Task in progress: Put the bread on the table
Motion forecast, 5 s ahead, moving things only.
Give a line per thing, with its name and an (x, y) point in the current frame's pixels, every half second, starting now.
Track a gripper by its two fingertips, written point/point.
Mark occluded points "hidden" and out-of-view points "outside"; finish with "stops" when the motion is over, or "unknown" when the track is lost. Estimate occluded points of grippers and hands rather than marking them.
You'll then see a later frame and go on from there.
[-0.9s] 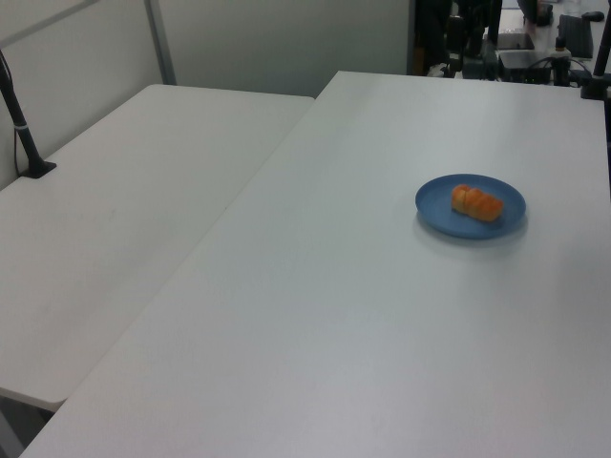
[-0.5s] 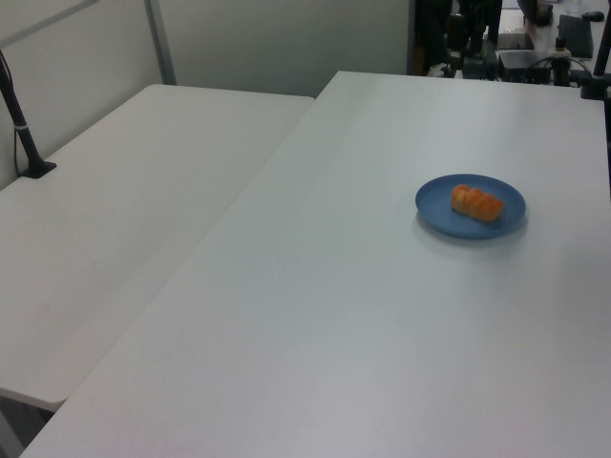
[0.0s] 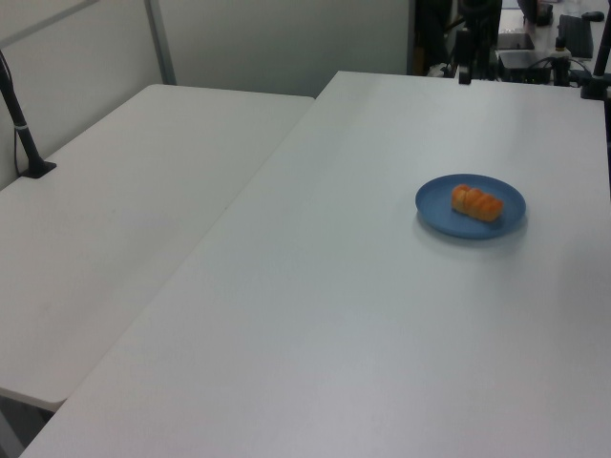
bread roll: (476, 203) (476, 203) (476, 203) (477, 203) (477, 203) (475, 194) (484, 124) (502, 72) (525, 57) (518, 88) (516, 113)
gripper: (482, 70)/(466, 86) (486, 138)/(475, 158) (485, 168)/(474, 189) (479, 183)/(467, 203) (486, 197)/(473, 217) (476, 201)/(474, 205) (481, 131)/(480, 133) (509, 68)/(508, 69) (531, 55)/(529, 57) (521, 88)/(520, 93) (516, 112)/(512, 126)

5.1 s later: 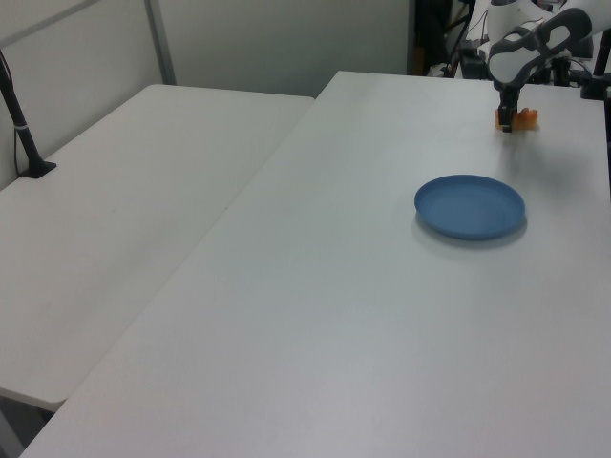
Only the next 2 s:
gripper: (513, 114)/(508, 131) (511, 105)/(504, 127) (499, 76)/(484, 96) (478, 70)/(462, 89) (473, 76)/(457, 95)

